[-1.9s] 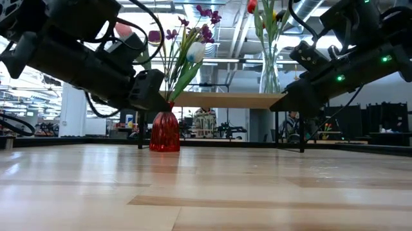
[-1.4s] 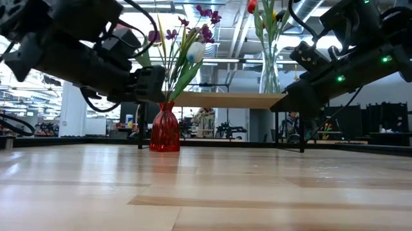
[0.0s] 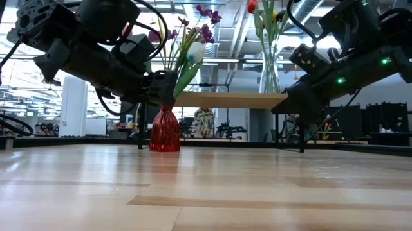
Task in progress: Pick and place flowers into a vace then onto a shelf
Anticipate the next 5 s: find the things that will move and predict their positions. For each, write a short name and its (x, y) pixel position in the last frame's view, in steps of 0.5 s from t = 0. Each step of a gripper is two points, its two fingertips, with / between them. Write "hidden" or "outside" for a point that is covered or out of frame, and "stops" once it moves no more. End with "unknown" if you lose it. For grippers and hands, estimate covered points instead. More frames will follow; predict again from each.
red ribbed glass vase: (165, 128) (165, 128) (165, 128) (165, 128) (165, 128) (165, 128) (165, 128) (164, 127) (168, 122) (173, 104) (175, 84)
robot's left gripper: (160, 100)/(174, 102) (157, 99)/(174, 101) (159, 102)/(176, 104) (159, 104)/(176, 106) (161, 107)/(177, 109) (162, 107)/(176, 109) (164, 107)/(174, 108) (164, 107)/(174, 108) (166, 102)/(176, 102) (170, 86)/(180, 84) (169, 64)/(179, 61)

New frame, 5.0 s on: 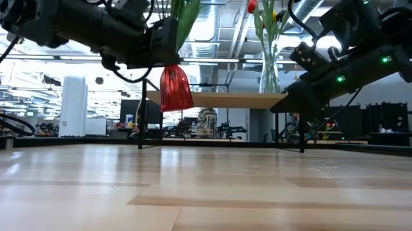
red ribbed glass vase: (175, 84) (168, 55) (160, 36) (163, 38) (170, 53) (170, 64) (174, 67) (176, 75) (174, 78) stops
robot's left gripper: (169, 64)/(179, 61) (164, 36)/(173, 33) (154, 18)/(164, 16) (158, 20)/(166, 17) (165, 37)/(172, 34) (164, 50)/(171, 47) (169, 49)/(176, 47) (173, 62)/(180, 60) (172, 65)/(179, 64) stops

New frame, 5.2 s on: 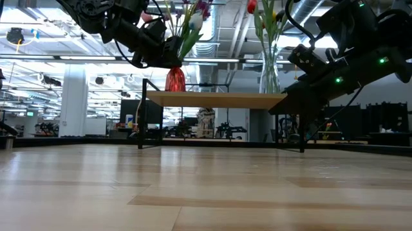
robot's left gripper: (175, 67)/(181, 65) (173, 70)/(184, 67) (173, 71)/(185, 68) (167, 64)/(179, 60) (164, 33)/(169, 17) (141, 16)/outside (129, 26)/outside (116, 28)/(94, 3) (102, 30)/(76, 6) (103, 46)/(79, 26) (103, 51)/(79, 32)
robot's right gripper: (270, 111)/(270, 111) (270, 111)/(270, 111) (270, 112)/(270, 112) (271, 112)/(271, 112) (270, 109)/(270, 109) (271, 93)/(271, 93) (297, 20)/(297, 20) outside (361, 29)/(361, 29) (387, 23)/(387, 23) (403, 17)/(403, 17)

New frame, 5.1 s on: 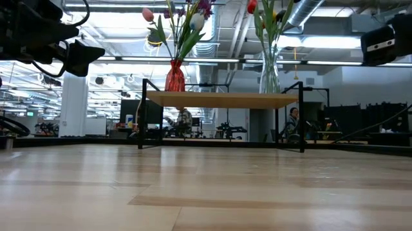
robot's right gripper: (397, 22)/(397, 22) (389, 28)/(389, 28) stops

